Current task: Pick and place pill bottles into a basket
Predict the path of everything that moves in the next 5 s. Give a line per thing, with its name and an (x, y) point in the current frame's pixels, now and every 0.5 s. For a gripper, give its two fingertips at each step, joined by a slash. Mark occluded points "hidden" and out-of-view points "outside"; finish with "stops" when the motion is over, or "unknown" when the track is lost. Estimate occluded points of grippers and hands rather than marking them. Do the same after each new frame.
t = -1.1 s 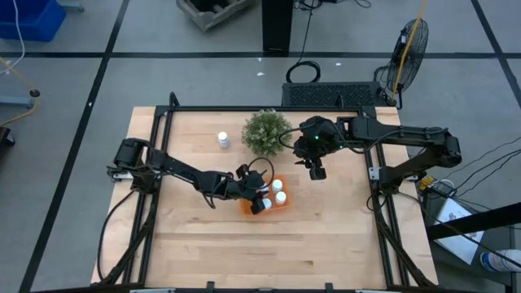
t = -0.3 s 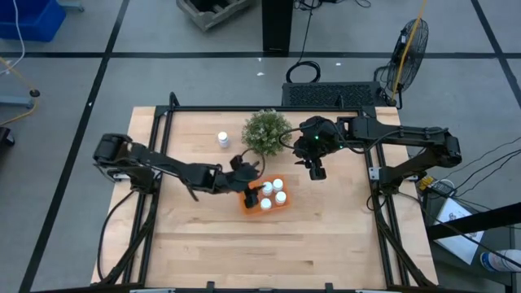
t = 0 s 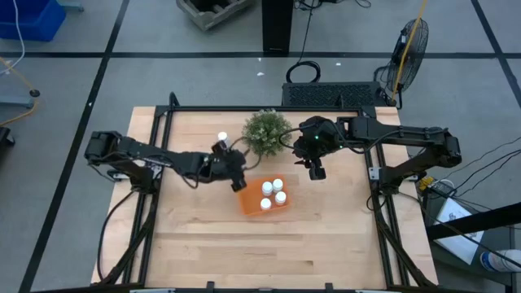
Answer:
white pill bottle: (223, 140) hidden (223, 140) (223, 140) (223, 140) (223, 140) (228, 146) (239, 171) (248, 193) stops
robot's left gripper: (240, 156)/(246, 167) (226, 145)/(233, 155) (217, 126)/(224, 137) (217, 124)/(225, 137) (221, 130)/(229, 142) (224, 133)/(230, 143) (227, 140)/(231, 145) (241, 165)/(244, 173) (250, 187)/(253, 195) stops

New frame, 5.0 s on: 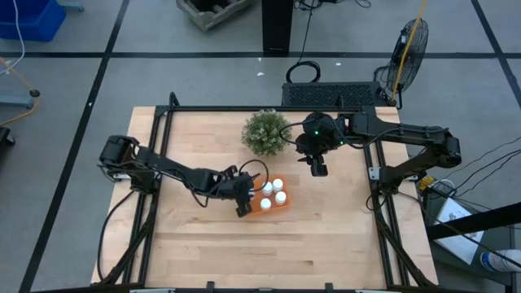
robot's left gripper: (250, 187)/(253, 194) (243, 176)/(249, 192) (207, 147)/(213, 160) (197, 147)/(200, 162) (204, 166)/(203, 181) (206, 174)/(204, 188) (204, 177)/(201, 192) stops
robot's right gripper: (298, 160)/(297, 152) (298, 160)/(297, 152) (308, 163)/(306, 154) (315, 170)/(313, 162) (311, 162)/(308, 154) (303, 167)/(301, 160) (303, 170)/(301, 162) (303, 172)/(300, 164) (329, 215)/(322, 207) (346, 225)/(338, 218) (351, 223)/(343, 216)

